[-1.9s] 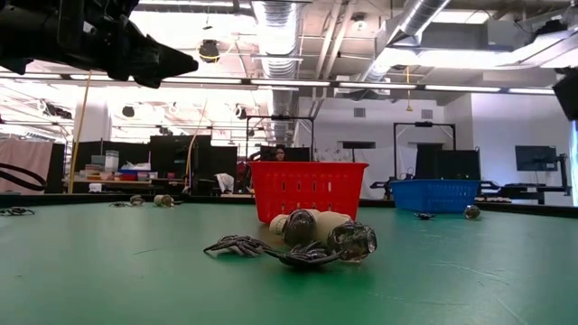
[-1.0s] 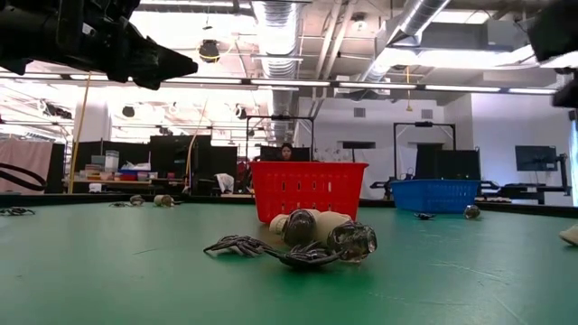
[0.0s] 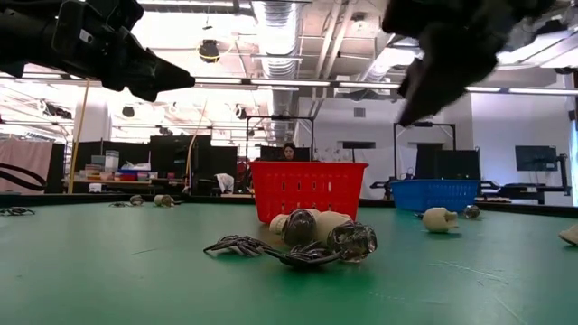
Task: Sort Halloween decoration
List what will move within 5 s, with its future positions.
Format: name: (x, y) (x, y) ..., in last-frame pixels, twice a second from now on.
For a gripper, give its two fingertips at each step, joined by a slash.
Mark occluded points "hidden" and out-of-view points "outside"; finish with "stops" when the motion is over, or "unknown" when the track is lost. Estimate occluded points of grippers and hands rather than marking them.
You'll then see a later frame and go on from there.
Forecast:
small beige skull: (440, 220) (443, 220) (450, 220) (445, 210) (419, 155) hidden hidden hidden hidden hidden hidden
robot's left gripper: (194, 80)/(190, 77) (194, 80)/(190, 77) (194, 80)/(190, 77) (194, 80)/(190, 77) (194, 78)/(190, 75) (194, 78)/(190, 74) (190, 89)/(185, 86) (182, 95)/(175, 92) (170, 62)/(160, 58) (167, 22)/(159, 17) (167, 29)/(158, 24)
robot's right gripper: (410, 115)/(407, 120) (452, 201)/(426, 199) (450, 248)/(426, 235) (464, 245)/(448, 236) (422, 164)/(410, 166) (272, 4)/(268, 20) outside outside outside outside outside

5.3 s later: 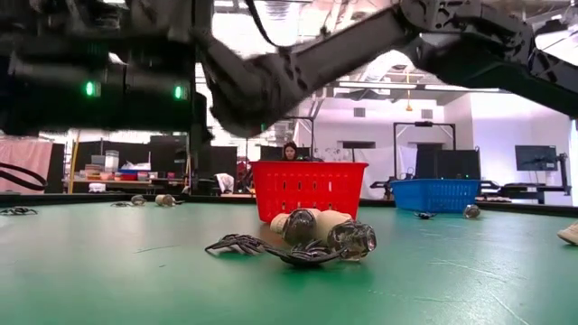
shiny silver skull: (167, 201) (167, 201) (167, 201) (167, 201) (167, 201) (176, 201) (180, 200) (183, 200) (190, 198) (219, 184) (237, 176)
robot's left gripper: (167, 29)/(158, 24) (168, 8)/(160, 1) (176, 34)/(171, 27) (198, 111)/(200, 108) (174, 176)/(181, 175) (166, 199)/(176, 202) (181, 186)/(191, 187) (179, 197)/(190, 199) (184, 205)/(193, 206) (188, 205)/(192, 205) (303, 151)/(307, 147)
robot's right gripper: outside outside/(73, 31) outside/(324, 27) (407, 25)/(390, 47) (404, 44)/(390, 61) (404, 48)/(389, 64) (404, 48)/(389, 64) (404, 48)/(389, 64) (404, 48)/(389, 64) (404, 48)/(389, 64) (412, 53)/(397, 69)

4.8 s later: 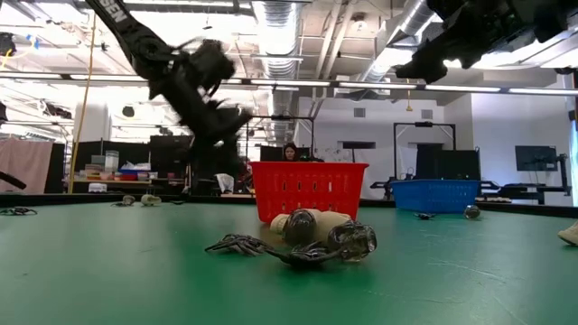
robot's left gripper: (245, 174)/(249, 171) (390, 142)/(394, 139) (428, 168)/(434, 166) (394, 144)/(406, 143) (290, 126)/(296, 126) (293, 175)/(300, 174) (304, 185)/(312, 185) (307, 185)/(313, 185) (303, 192)/(309, 192) (297, 205)/(302, 206) (305, 202)/(311, 203)
robot's right gripper: (411, 58)/(395, 74) (421, 25)/(405, 46) outside/(428, 16) outside/(429, 12) outside/(426, 20) outside/(422, 21) (440, 3)/(418, 26) stops

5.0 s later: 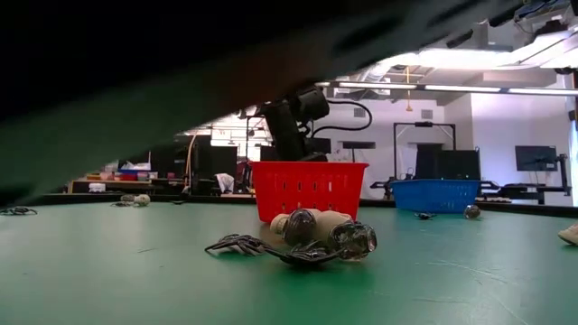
robot's left gripper: (305, 202)/(311, 203) (299, 205)/(304, 206) (298, 203)/(301, 204) (284, 145)/(286, 143) (214, 42)/(213, 35) outside outside outside (167, 123)/(171, 124) (166, 196)/(178, 196) (174, 195)/(185, 196)
robot's right gripper: outside/(418, 22) outside/(418, 22) outside/(418, 21) outside/(418, 21) outside/(417, 24) (400, 17)/(384, 37) (369, 46)/(360, 61) (365, 53)/(358, 68) (365, 53)/(358, 67) (365, 52)/(358, 67) (371, 63)/(363, 77)

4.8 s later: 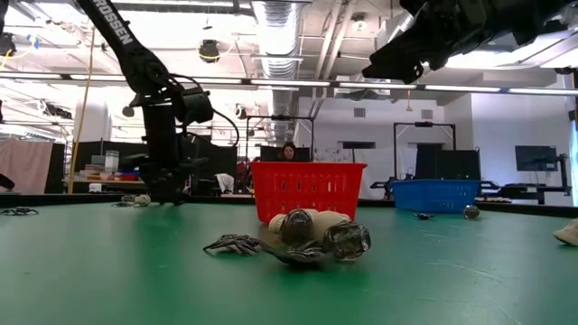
black toy spider: (177, 202) (179, 202) (179, 202) (179, 202) (181, 202) (188, 202) (189, 195) (264, 148) (298, 146) hidden hidden
robot's left gripper: (165, 202)/(176, 203) (177, 189)/(188, 191) (178, 191)/(190, 193) (176, 195)/(188, 196) (176, 206)/(188, 208) (178, 207)/(186, 209) (193, 197)/(194, 197) (266, 145)/(266, 145) (300, 138)/(300, 138) (299, 146)/(301, 139) (273, 98)/(276, 91)
robot's right gripper: (369, 60)/(362, 74) (371, 63)/(363, 78) (371, 63)/(364, 78) (371, 63)/(364, 78) (373, 60)/(365, 76) (375, 56)/(366, 74) (375, 56)/(366, 74) (375, 56)/(366, 74) (375, 58)/(366, 75) (407, 96)/(396, 112) (411, 166)/(412, 164)

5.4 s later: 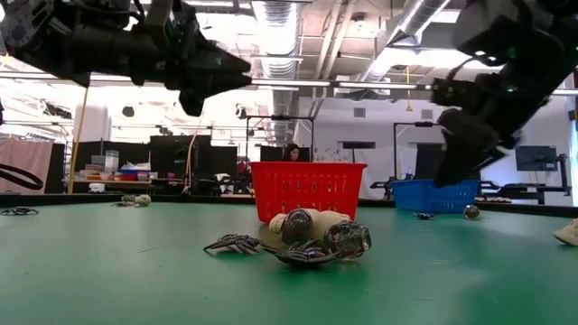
shiny silver skull: (471, 212) (471, 212) (470, 211) (461, 195) (435, 149) hidden hidden hidden hidden hidden hidden
robot's left gripper: (251, 79)/(250, 69) (249, 84)/(248, 75) (249, 84)/(248, 75) (249, 84)/(248, 75) (249, 85)/(248, 75) (249, 86)/(247, 76) (247, 91)/(246, 82) stops
robot's right gripper: (434, 184)/(448, 181) (456, 197)/(480, 196) (454, 222)/(479, 219) (455, 199)/(464, 200) (426, 144)/(435, 145) (415, 150)/(432, 152) (417, 129)/(420, 143) outside/(567, 180) outside outside outside

